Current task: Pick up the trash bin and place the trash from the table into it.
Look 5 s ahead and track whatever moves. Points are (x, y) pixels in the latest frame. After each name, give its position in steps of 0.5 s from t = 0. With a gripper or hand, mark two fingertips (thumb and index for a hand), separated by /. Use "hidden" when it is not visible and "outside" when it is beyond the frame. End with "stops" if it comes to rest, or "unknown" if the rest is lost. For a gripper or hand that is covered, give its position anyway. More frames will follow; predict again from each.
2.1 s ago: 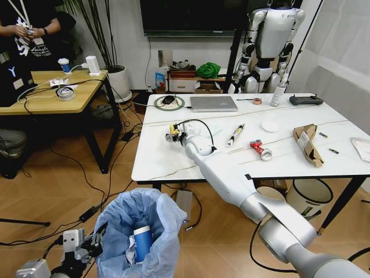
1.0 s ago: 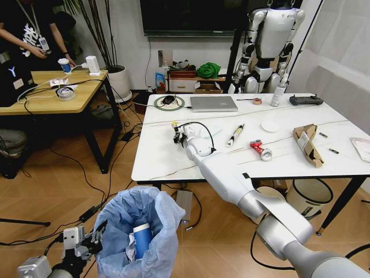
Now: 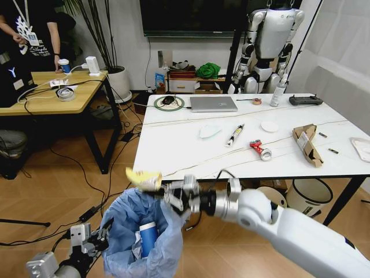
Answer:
yellow snack wrapper: (144, 179) (139, 211) (135, 237) (137, 245) (134, 247) (133, 245) (132, 244) stops
light blue face mask: (210, 131) (210, 131) (210, 131) (210, 131) (210, 131) (210, 131) (210, 131) (206, 131) (182, 140) (132, 183) (137, 200)
hand on the left: (25, 41)/(24, 45) (29, 43)/(29, 47) (34, 42)/(37, 47) (33, 40)/(37, 44) (34, 39)/(38, 43) (38, 49)/(41, 53) (42, 61)/(43, 66) (49, 70)/(50, 74) (44, 72)/(46, 76) stops
hand on the right: (56, 67)/(58, 71) (49, 57)/(51, 62) (38, 43)/(38, 48) (36, 37)/(36, 43) (34, 31)/(36, 36) outside outside outside outside outside outside
robot's right gripper: (147, 190)/(147, 190) (145, 208)/(145, 208) (150, 197)/(146, 214) (191, 129)/(174, 141) (209, 121)/(192, 125) (213, 129)/(197, 132) (211, 132)/(203, 134) (206, 132)/(206, 132) (183, 131)/(183, 131) (138, 194)/(138, 194) (145, 206)/(144, 210)

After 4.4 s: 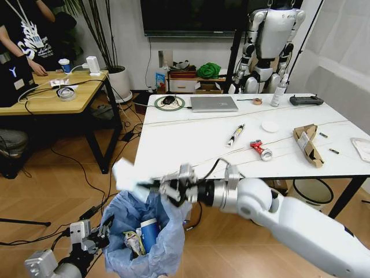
light blue face mask: (131, 180) (136, 197) (142, 214) (146, 224) stops
long black and silver wrapper: (235, 135) (235, 135) (235, 135) (235, 135) (235, 135) (235, 135) (235, 135) (233, 133) (218, 134) (166, 161) (128, 179)
hand on the left: (45, 71)/(47, 75) (45, 71)/(47, 75) (45, 71)/(46, 75) (46, 71)/(48, 75) (56, 71)/(59, 75) (58, 72)/(59, 76) (49, 70)/(49, 75) (45, 65)/(44, 70) (47, 62)/(45, 67) (48, 61)/(46, 65) (51, 63)/(48, 67)
hand on the right: outside outside outside outside (53, 56)/(57, 60) (55, 63)/(58, 66) (54, 68)/(59, 72) (55, 67)/(58, 71) (54, 61)/(55, 65) stops
robot's right gripper: (142, 185)/(142, 185) (142, 210)/(142, 211) (151, 201)/(147, 220) (167, 166)/(156, 194) (233, 123)/(215, 128) (241, 129)/(224, 129) (236, 138)/(221, 138) (233, 140)/(227, 140) (233, 133)/(233, 133) (200, 139)/(200, 139) (156, 193)/(156, 193)

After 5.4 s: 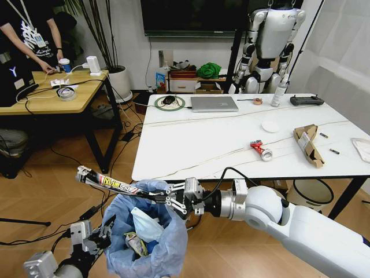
yellow snack wrapper: (136, 244) (135, 245) (135, 245) (135, 243) (136, 237) (138, 236) (137, 238) (137, 240) (139, 241) (141, 242) (142, 242)
light blue face mask: (147, 225) (148, 227) (150, 229) (151, 229) (152, 225) (153, 224) (153, 225) (153, 227) (155, 228) (156, 228) (157, 229)
long black and silver wrapper: (114, 185) (131, 215) (137, 223) (139, 223) (140, 219) (142, 218) (142, 220) (142, 222) (144, 223) stops
crushed red can: (261, 150) (261, 150) (261, 150) (261, 150) (261, 150) (261, 150) (261, 150) (261, 150) (258, 150) (252, 151) (246, 151)
white plastic lid: (269, 126) (269, 126) (269, 126) (269, 126) (269, 126) (269, 126) (269, 126) (269, 126) (267, 126) (262, 126) (257, 127)
hand on the left: (54, 69)/(50, 74) (49, 71)/(46, 75) (35, 63)/(33, 67) (23, 55)/(21, 58) outside outside outside outside outside outside outside
hand on the right: (58, 60)/(61, 64) (67, 61)/(70, 65) (69, 60)/(73, 65) (66, 59)/(70, 64) (39, 58)/(43, 61) (20, 62)/(23, 64) (30, 68)/(34, 71) outside outside outside outside
robot's left gripper: (113, 217)/(113, 217) (112, 218)/(112, 218) (112, 218)/(112, 218) (114, 213)/(114, 213) (114, 209)/(114, 209) (118, 210)/(118, 210) (117, 211)/(117, 211) (117, 214)/(117, 214) (118, 214)/(118, 214) stops
robot's right gripper: (148, 196)/(148, 196) (152, 201)/(150, 214) (194, 151)/(182, 171) (295, 138)/(275, 144) (334, 176)/(308, 175) (330, 183)/(305, 181) (320, 185)/(296, 185) (322, 188)/(299, 187) (325, 189)/(302, 189) (331, 191)/(307, 190) (331, 190)/(308, 189)

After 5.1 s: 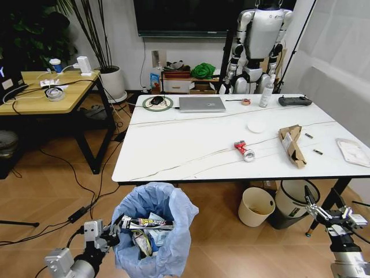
trash bin with blue liner: (153, 231) (154, 232) (154, 232) (153, 234) (149, 237) (144, 240) (140, 242) (140, 241) (140, 240) (140, 238) (140, 236)
yellow snack wrapper: (142, 243) (143, 243) (143, 243) (142, 246) (137, 249) (132, 254) (129, 256) (129, 255) (128, 254) (129, 252) (130, 249)
light blue face mask: (158, 229) (159, 230) (159, 231) (158, 232) (154, 235) (149, 239) (146, 241) (145, 240) (145, 239) (145, 237) (145, 235)
long black and silver wrapper: (147, 224) (148, 225) (149, 225) (147, 227) (143, 230) (138, 234) (135, 236) (134, 235) (134, 234) (134, 232) (135, 230)
crushed red can: (244, 151) (231, 151) (219, 151) (205, 151) (202, 151) (203, 151) (203, 151) (203, 150) (203, 150) (199, 141) (175, 155)
white plastic lid: (256, 127) (245, 126) (234, 127) (223, 126) stops
robot's left gripper: (121, 216)/(121, 216) (122, 216)/(122, 216) (123, 217)/(123, 217) (122, 218)/(122, 218) (115, 225)/(115, 225) (107, 232)/(107, 232) (106, 230)/(106, 230) (106, 229)/(106, 229) (106, 228)/(106, 228) (106, 227)/(106, 227) (105, 223)/(106, 223)
robot's right gripper: (331, 190)/(308, 189) (334, 191)/(311, 190) (334, 191)/(311, 190) (326, 185)/(305, 186) (262, 145)/(245, 152) (216, 149)/(200, 154) (217, 148)/(200, 151) (211, 153)/(195, 156) (207, 155)/(200, 156) (208, 146)/(200, 147) (186, 157)/(180, 163)

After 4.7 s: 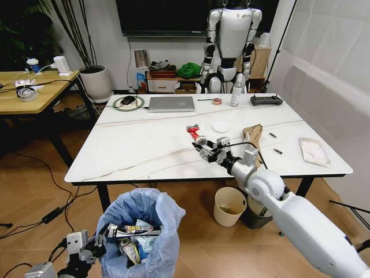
trash bin with blue liner: (140, 237) (140, 235) (141, 232) (141, 232) (142, 232) (141, 231) stops
yellow snack wrapper: (129, 251) (130, 249) (131, 247) (133, 246) (133, 246) (132, 245) (131, 243) stops
light blue face mask: (145, 236) (145, 234) (145, 232) (146, 232) (147, 231) (146, 230) (145, 228) stops
long black and silver wrapper: (134, 231) (135, 229) (136, 226) (137, 226) (137, 225) (137, 224) (135, 223) stops
crushed red can: (197, 135) (161, 168) (135, 197) (148, 211) (158, 221) (157, 220) (156, 219) stops
robot's left gripper: (106, 225)/(107, 225) (105, 223)/(106, 223) (107, 222)/(108, 222) (109, 221)/(109, 221) (110, 222)/(111, 222) (109, 220)/(109, 220) (107, 219)/(107, 219) stops
robot's right gripper: (203, 142)/(195, 145) (168, 178)/(163, 188) (146, 202)/(142, 215) (151, 205)/(147, 225) (188, 147)/(175, 163) (230, 115)/(215, 119) (209, 117)/(195, 122) (216, 124)/(202, 128) (219, 127)/(206, 130) (215, 129)/(210, 130) (212, 129)/(212, 129)

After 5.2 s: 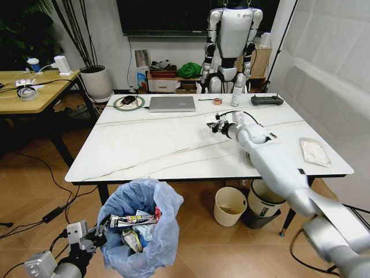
trash bin with blue liner: (140, 228) (140, 228) (140, 227) (140, 227) (142, 228) (143, 228) (145, 227) (147, 227) stops
light blue face mask: (145, 225) (144, 225) (144, 225) (146, 224) (147, 225) (147, 224) (149, 224) (151, 223) stops
long black and silver wrapper: (135, 221) (135, 220) (135, 219) (136, 219) (138, 220) (139, 220) (142, 219) (143, 218) stops
crushed red can: (156, 215) (156, 215) (156, 215) hidden (158, 215) (158, 215) (161, 215) (163, 215) (163, 216) stops
white plastic lid: (213, 121) (166, 155) (128, 183) (128, 198) (146, 214) (147, 214) (149, 213) (151, 213) stops
robot's left gripper: (108, 216)/(108, 216) (107, 216)/(107, 216) (107, 215)/(107, 215) (109, 215)/(109, 215) (109, 215)/(109, 215) (111, 214)/(111, 214) (114, 210)/(114, 210) (117, 213)/(117, 213) stops
robot's right gripper: (209, 124)/(208, 124) (175, 141)/(175, 141) (124, 195)/(124, 195) (125, 198)/(122, 201) (155, 154)/(143, 165) (235, 129)/(218, 135) (302, 146)/(282, 150) (316, 172)/(294, 172) (314, 172)/(293, 172) (316, 171)/(295, 171) (317, 170)/(296, 170)

